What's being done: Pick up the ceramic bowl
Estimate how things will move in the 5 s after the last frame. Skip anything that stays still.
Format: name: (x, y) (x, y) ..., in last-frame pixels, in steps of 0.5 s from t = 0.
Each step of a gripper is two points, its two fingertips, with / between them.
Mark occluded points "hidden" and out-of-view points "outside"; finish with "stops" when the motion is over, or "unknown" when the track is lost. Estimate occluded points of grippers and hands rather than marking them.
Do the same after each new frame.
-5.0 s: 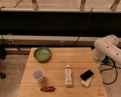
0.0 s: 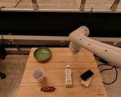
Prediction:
robot's right gripper: (74, 61)/(69, 48) (71, 60)/(66, 48) (67, 59)/(62, 47) (66, 59)/(60, 47) (62, 58)/(56, 47) (61, 58)/(54, 47) (59, 57)/(51, 47) (57, 57)/(49, 47) (55, 57)/(47, 47) (54, 57)/(46, 47) (54, 57)/(45, 48)

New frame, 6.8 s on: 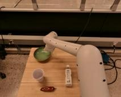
green ceramic bowl: (42, 54) (42, 54) (42, 54) (42, 54) (43, 54) (44, 54) (44, 54) (45, 53) (45, 53) stops
robot's right gripper: (54, 57)/(45, 52) (55, 59)/(45, 54) (54, 60)/(45, 56) (51, 59)/(48, 58) (50, 58)/(50, 58) (51, 57)/(50, 57) (51, 56)/(50, 56) (51, 55)/(51, 55) (52, 54)/(51, 54) stops

